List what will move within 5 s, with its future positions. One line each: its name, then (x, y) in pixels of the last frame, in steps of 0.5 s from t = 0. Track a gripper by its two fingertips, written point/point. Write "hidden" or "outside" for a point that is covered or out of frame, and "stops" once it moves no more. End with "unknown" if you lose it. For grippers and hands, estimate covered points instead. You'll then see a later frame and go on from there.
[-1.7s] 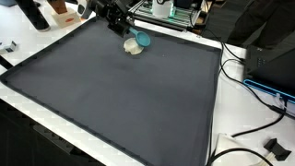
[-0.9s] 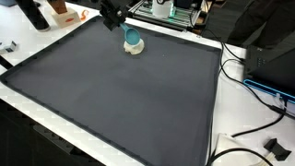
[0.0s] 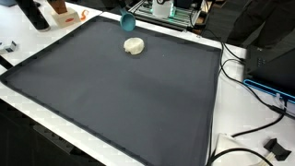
teal measuring scoop: (127, 20) (124, 10) (123, 5) (126, 9) (131, 16) (139, 20) (140, 24) (139, 29) (138, 35) (138, 39) (138, 40)
gripper: (118, 6)/(123, 7) outside outside outside (119, 5)/(126, 1) (127, 14)/(134, 7) (129, 18)/(134, 9) (128, 26)/(132, 18) (127, 33)/(131, 26) (127, 37)/(131, 31) (127, 38)/(131, 33)

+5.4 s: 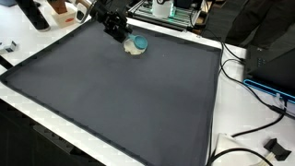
teal measuring scoop: (138, 41) (139, 41) (139, 42) (139, 42) (139, 39) (137, 34) (133, 26) (129, 19) (127, 14) (126, 10) (126, 8)
gripper: (127, 38)/(132, 33) (127, 38)/(131, 34) (127, 38)/(132, 34) (129, 38)/(134, 32) (129, 34)/(134, 29) (127, 25)/(134, 21) (123, 15)/(131, 13) (120, 5)/(129, 5) outside/(129, 0) outside outside

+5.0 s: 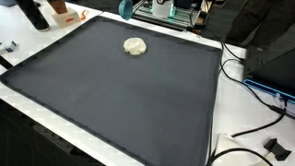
teal measuring scoop: (126, 8) (107, 20) (100, 20) (103, 20) hidden hidden (107, 30) (107, 31) (107, 32) (107, 35) (109, 37)
gripper: outside (101, 4)/(110, 11) (98, 10)/(103, 19) (104, 10)/(109, 21) (106, 16)/(111, 26) (108, 20)/(113, 30) (110, 23)/(116, 32) (109, 24)/(116, 33) (109, 23)/(117, 32) (109, 25)/(118, 33) (110, 26)/(120, 32)

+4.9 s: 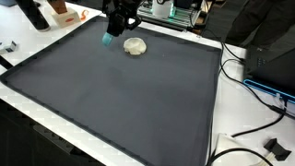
teal measuring scoop: (108, 37) (115, 36) (120, 34) (123, 33) (123, 32) (127, 33) (136, 36) (142, 40) (140, 45) (136, 48) (132, 49)
gripper: (109, 26)/(120, 33) (114, 25)/(125, 30) (118, 22)/(130, 26) (120, 19)/(131, 22) (119, 18)/(130, 21) (123, 21)/(134, 22) (127, 23)/(138, 19) (134, 30)/(142, 23) (131, 37)/(137, 31) (128, 40)/(132, 35) (126, 40)/(129, 37)

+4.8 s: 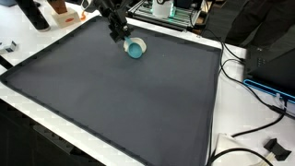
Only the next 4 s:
teal measuring scoop: (133, 48) (130, 49) (128, 50) (130, 47) (133, 40) (135, 29) (137, 18) (138, 13) (139, 8)
gripper: (126, 40)/(130, 37) (124, 41)/(127, 38) (123, 40)/(124, 39) (124, 37)/(126, 37) (128, 29)/(130, 30) (129, 15)/(133, 17) (133, 2)/(139, 5) outside outside

